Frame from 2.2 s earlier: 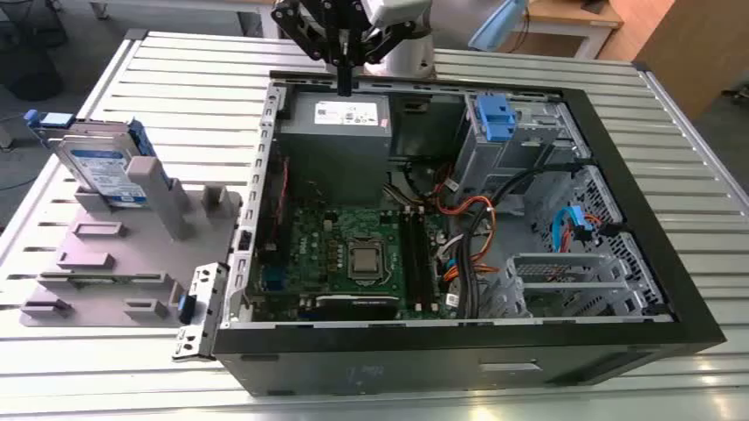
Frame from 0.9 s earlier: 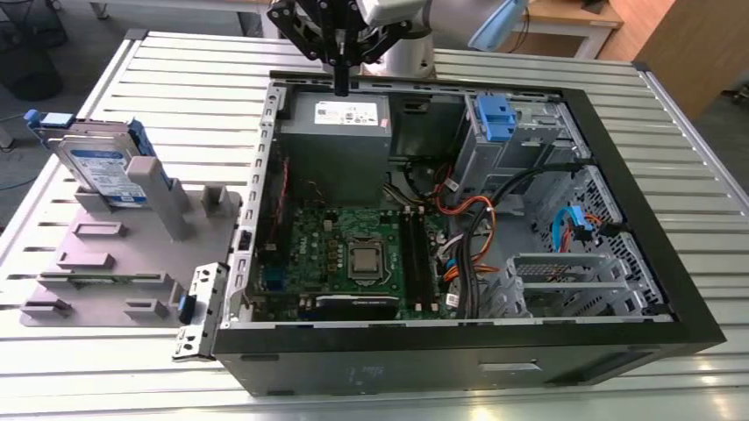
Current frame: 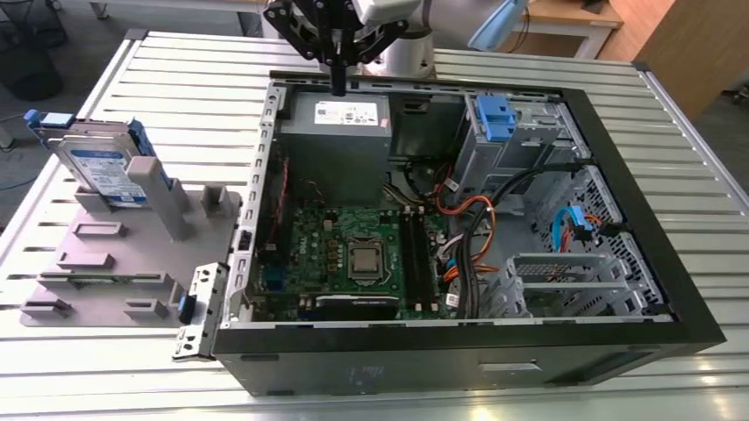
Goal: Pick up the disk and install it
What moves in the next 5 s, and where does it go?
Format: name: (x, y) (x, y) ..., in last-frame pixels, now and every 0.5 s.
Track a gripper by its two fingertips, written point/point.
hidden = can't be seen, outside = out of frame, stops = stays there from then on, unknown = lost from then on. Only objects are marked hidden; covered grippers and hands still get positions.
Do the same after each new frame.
black robot gripper: (335, 95)/(342, 95) (333, 95)/(340, 95) (331, 95)/(338, 95) (329, 95)/(336, 95) (328, 95)/(335, 95) (325, 94)/(332, 94) (322, 94)/(329, 94) (320, 94)/(327, 94) stops

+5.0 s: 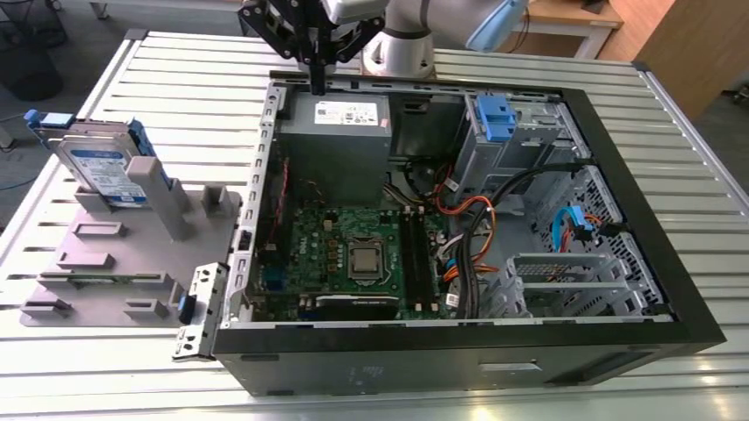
black robot gripper: (315, 94)/(322, 94) (310, 94)/(317, 94) (305, 94)/(312, 94) (300, 94)/(307, 94) (294, 94)/(301, 94) (288, 93)/(295, 93) (280, 92)/(287, 92) (270, 92)/(277, 92) (263, 92)/(270, 92) (252, 91)/(259, 91) (239, 91)/(246, 91)

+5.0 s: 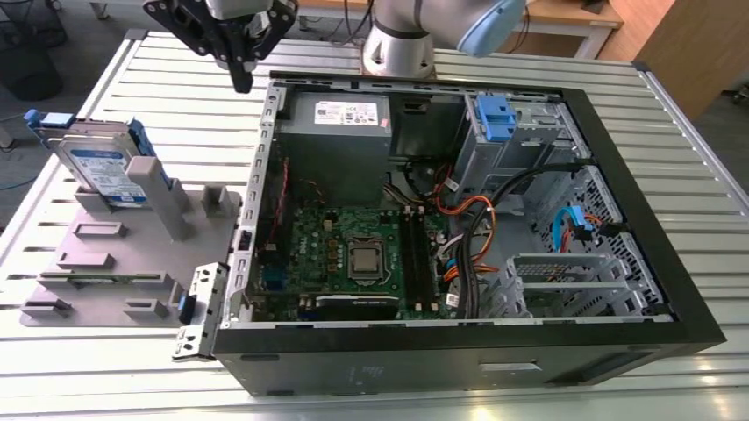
black robot gripper: (239, 91)/(246, 91) (225, 91)/(232, 91) (211, 91)/(218, 91) (200, 91)/(207, 91) (189, 91)/(196, 91) (179, 90)/(186, 90) (174, 90)/(181, 90) (173, 90)/(180, 90) (171, 90)/(178, 90) (167, 90)/(174, 90) (159, 91)/(166, 91)

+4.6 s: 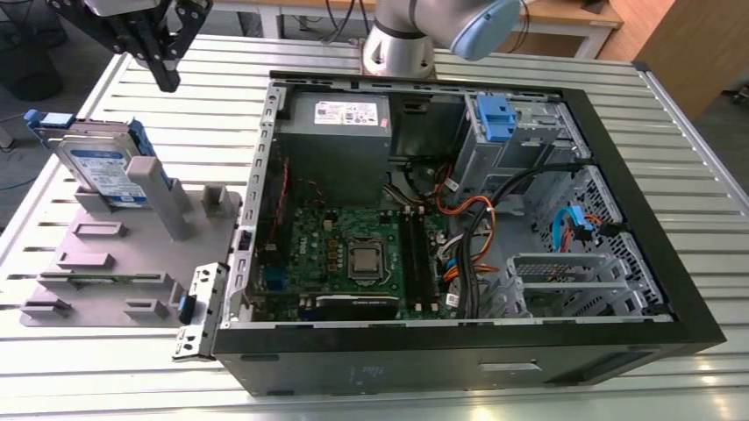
black robot gripper: (166, 90)/(173, 90) (157, 91)/(164, 91) (147, 93)/(154, 93) (136, 95)/(143, 95) (126, 99)/(133, 99) (116, 103)/(123, 103) (106, 106)/(113, 106) (97, 110)/(104, 110) (90, 114)/(97, 115) (83, 118)/(90, 119) (78, 121)/(85, 122)

